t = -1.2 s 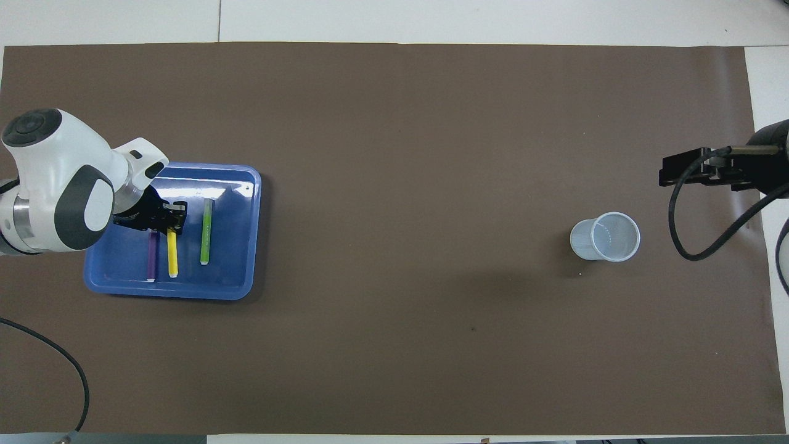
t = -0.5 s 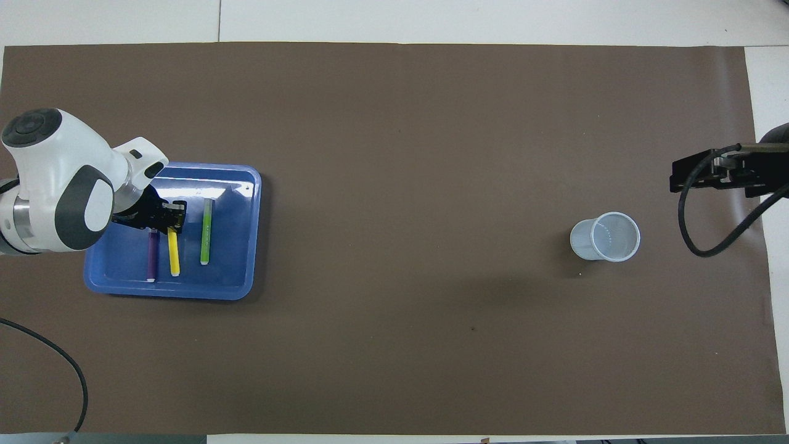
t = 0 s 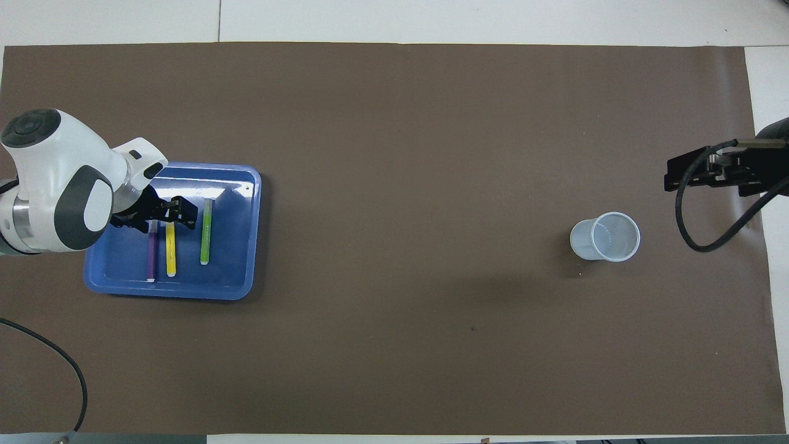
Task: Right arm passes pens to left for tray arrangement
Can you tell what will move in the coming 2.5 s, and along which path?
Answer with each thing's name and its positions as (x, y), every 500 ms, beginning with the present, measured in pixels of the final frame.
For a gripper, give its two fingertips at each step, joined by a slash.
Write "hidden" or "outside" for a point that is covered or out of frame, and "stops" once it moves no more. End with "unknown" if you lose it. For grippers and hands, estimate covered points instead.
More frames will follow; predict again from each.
robot's left gripper: (189, 223)/(146, 227) (185, 218)/(141, 222) (139, 204)/(84, 210) (82, 225)/(13, 235) (66, 230)/outside (86, 216)/(14, 226)

